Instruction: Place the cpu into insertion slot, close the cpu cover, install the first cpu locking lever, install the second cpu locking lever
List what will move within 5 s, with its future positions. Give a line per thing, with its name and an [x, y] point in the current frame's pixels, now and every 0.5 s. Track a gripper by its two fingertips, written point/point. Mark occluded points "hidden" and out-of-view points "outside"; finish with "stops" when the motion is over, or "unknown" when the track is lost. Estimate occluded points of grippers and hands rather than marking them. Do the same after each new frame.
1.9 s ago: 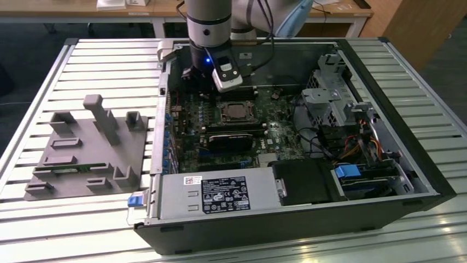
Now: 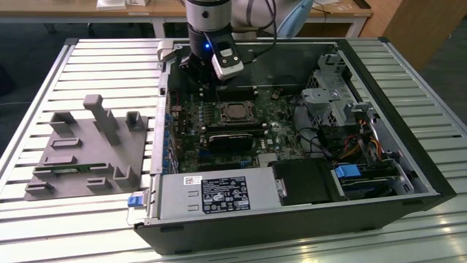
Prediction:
metal cpu locking lever: [217, 94] [217, 94] [217, 94] [217, 94] [217, 94] [217, 94] [217, 94] [218, 94] [221, 94] [228, 95] [233, 96]
gripper: [214, 100]/[213, 100] [213, 97]/[212, 97] [210, 94]/[210, 94] [208, 92]/[208, 92] [207, 89]/[207, 89] [207, 88]/[207, 88] [209, 89]/[208, 89] [211, 89]/[211, 89] [216, 89]/[216, 89] [222, 89]/[222, 89] [228, 88]/[228, 88]

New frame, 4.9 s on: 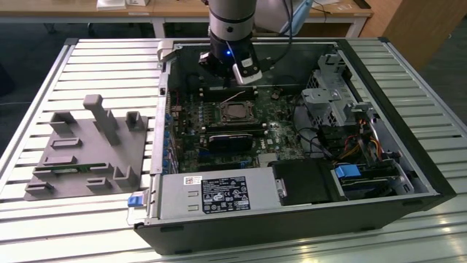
gripper: [227, 88]/[227, 88] [228, 89]/[228, 88] [228, 89]/[228, 89] [230, 89]/[230, 89] [232, 89]/[231, 89] [233, 90]/[233, 90] [235, 90]/[235, 90] [236, 91]/[236, 91] [237, 93]/[237, 93] stops

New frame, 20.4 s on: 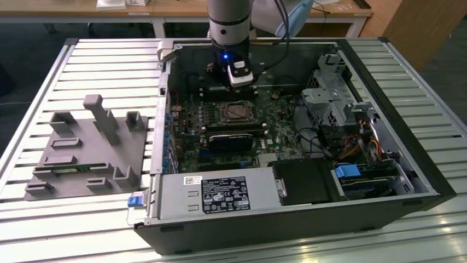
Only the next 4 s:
gripper: [233, 100]/[233, 100] [236, 101]/[236, 101] [236, 102]/[236, 102] [237, 104]/[237, 104] [237, 106]/[237, 106] [237, 107]/[237, 107] stops

